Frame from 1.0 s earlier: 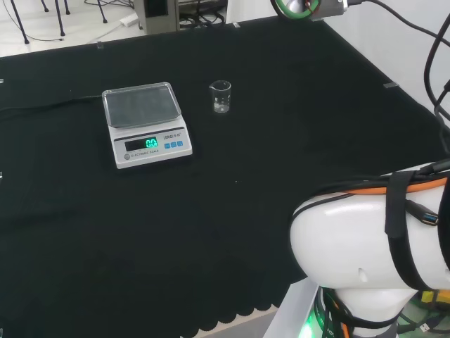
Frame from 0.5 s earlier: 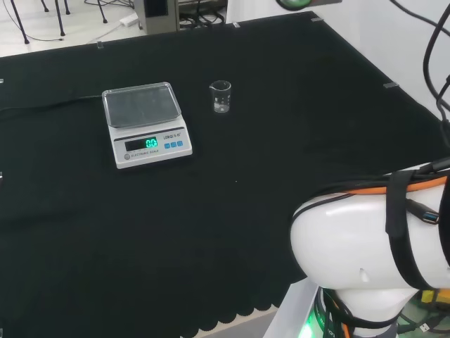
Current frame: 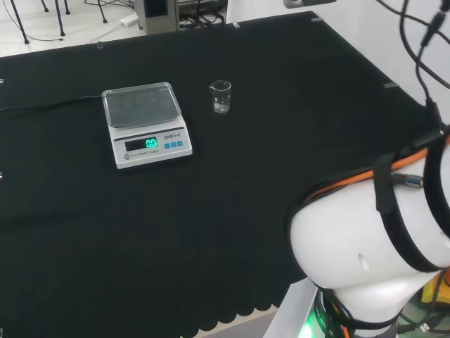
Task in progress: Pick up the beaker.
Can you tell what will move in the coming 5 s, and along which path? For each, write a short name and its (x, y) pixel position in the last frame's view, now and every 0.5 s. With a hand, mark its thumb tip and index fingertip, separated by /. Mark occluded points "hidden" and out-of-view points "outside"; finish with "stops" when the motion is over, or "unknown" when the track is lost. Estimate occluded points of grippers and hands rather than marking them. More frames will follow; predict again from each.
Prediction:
white robot hand: outside (214, 31)/(214, 9) (206, 38)/(206, 18) (197, 47)/(196, 29) (186, 57)/(185, 40) (191, 70)/(188, 53) (196, 77)/(194, 61) (197, 68)/(195, 51) (195, 52)/(194, 32) (198, 54)/(197, 33) (209, 82)/(208, 64)

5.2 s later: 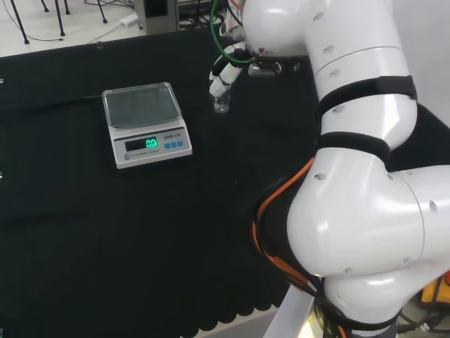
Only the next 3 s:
white robot hand: (214, 93)/(212, 77) (217, 93)/(213, 73) (215, 90)/(211, 66) (212, 94)/(208, 72) (211, 100)/(206, 84) (216, 106)/(210, 94) (217, 97)/(212, 86)

